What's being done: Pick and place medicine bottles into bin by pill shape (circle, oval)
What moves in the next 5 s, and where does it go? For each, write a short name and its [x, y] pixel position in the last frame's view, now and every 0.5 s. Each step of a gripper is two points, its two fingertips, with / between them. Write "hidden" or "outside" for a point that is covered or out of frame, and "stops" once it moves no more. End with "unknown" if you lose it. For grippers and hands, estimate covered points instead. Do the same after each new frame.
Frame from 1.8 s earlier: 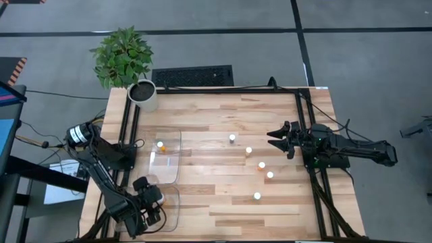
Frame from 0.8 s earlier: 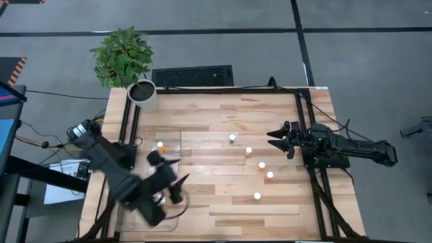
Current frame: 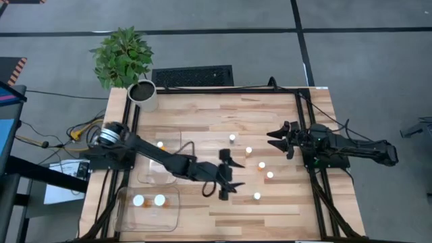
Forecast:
green medicine bottle with white cap: [257, 196] [257, 196] [257, 196] [257, 196] [257, 196] [257, 196] [257, 197] hidden [240, 171] [207, 139] [184, 134]
robot's left gripper: [245, 168]/[245, 183] [264, 185]/[261, 199] [263, 191]/[260, 204] [260, 189]/[257, 202] [260, 191]/[257, 201] [259, 193]/[257, 200] [262, 194]/[260, 200] [260, 194]/[258, 200] [245, 171]/[244, 179] [199, 130]/[201, 138] [178, 135]/[182, 140]

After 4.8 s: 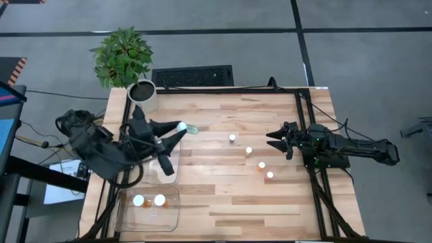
green medicine bottle with white cap: [188, 128] [178, 144] [168, 154] [165, 145] [171, 145] [172, 145] [174, 146] [174, 146] [174, 145] [173, 145] [167, 144]
robot's left gripper: [181, 123]/[186, 130] [178, 148]/[183, 153] [166, 148]/[171, 151] [165, 141]/[169, 143] [170, 140]/[174, 142] [170, 140]/[174, 143] [174, 142]/[178, 145] [174, 142]/[178, 145] [172, 143]/[176, 147] [171, 141]/[175, 145] [165, 139]/[169, 143]

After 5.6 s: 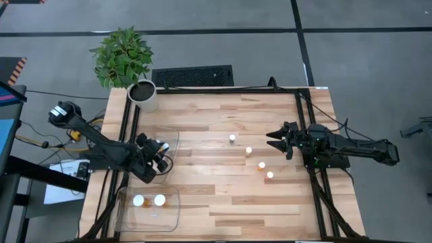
robot's left gripper: [165, 143]/[168, 147] [169, 148]/[172, 151] [172, 147]/[175, 150] [171, 144]/[174, 148] [170, 143]/[175, 149] [169, 141]/[175, 148] [170, 133]/[177, 141] [208, 130]/[214, 140] [231, 125]/[236, 134] [236, 127]/[241, 135] [234, 131]/[238, 138]

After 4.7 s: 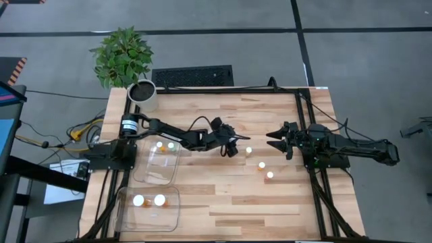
purple medicine bottle with white cap: [232, 139] [232, 139] hidden hidden [220, 162] [184, 186] [164, 203] [166, 209] [169, 211] stops
robot's left gripper: [234, 128]/[239, 137] [235, 132]/[238, 139] [234, 134]/[237, 138] [235, 135]/[237, 139] [232, 150]/[234, 155] [190, 178]/[191, 184] [164, 201]/[165, 206] [171, 207]/[172, 212] [175, 204]/[176, 209] stops

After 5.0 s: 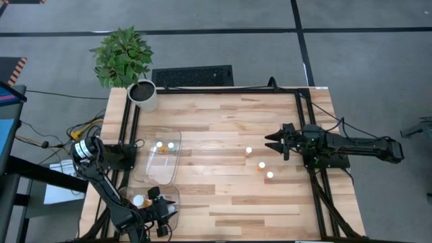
robot's left gripper: [175, 201]/[178, 210] [173, 200]/[176, 210] [172, 200]/[175, 210] [176, 191]/[181, 201] [205, 150]/[211, 159] [241, 142]/[244, 152] [241, 132]/[244, 144] [248, 137]/[249, 150] [252, 142]/[252, 154] stops

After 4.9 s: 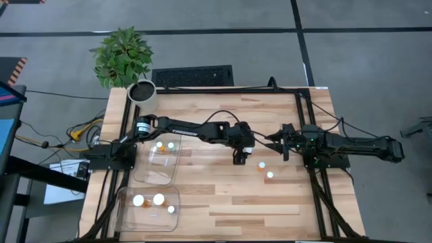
yellow medicine bottle with white cap: [248, 151] [248, 151] [248, 151] [248, 151] [248, 152] [234, 151] [198, 153] [164, 159] [156, 151] [157, 151] [160, 153]
robot's left gripper: [251, 141]/[251, 153] [250, 144]/[249, 155] [250, 147]/[249, 155] [249, 148]/[248, 155] [249, 149]/[249, 154] [241, 146]/[241, 151] [199, 145]/[201, 151] [163, 152]/[168, 157] [152, 152]/[157, 155] [154, 151]/[159, 154] [157, 150]/[161, 153]

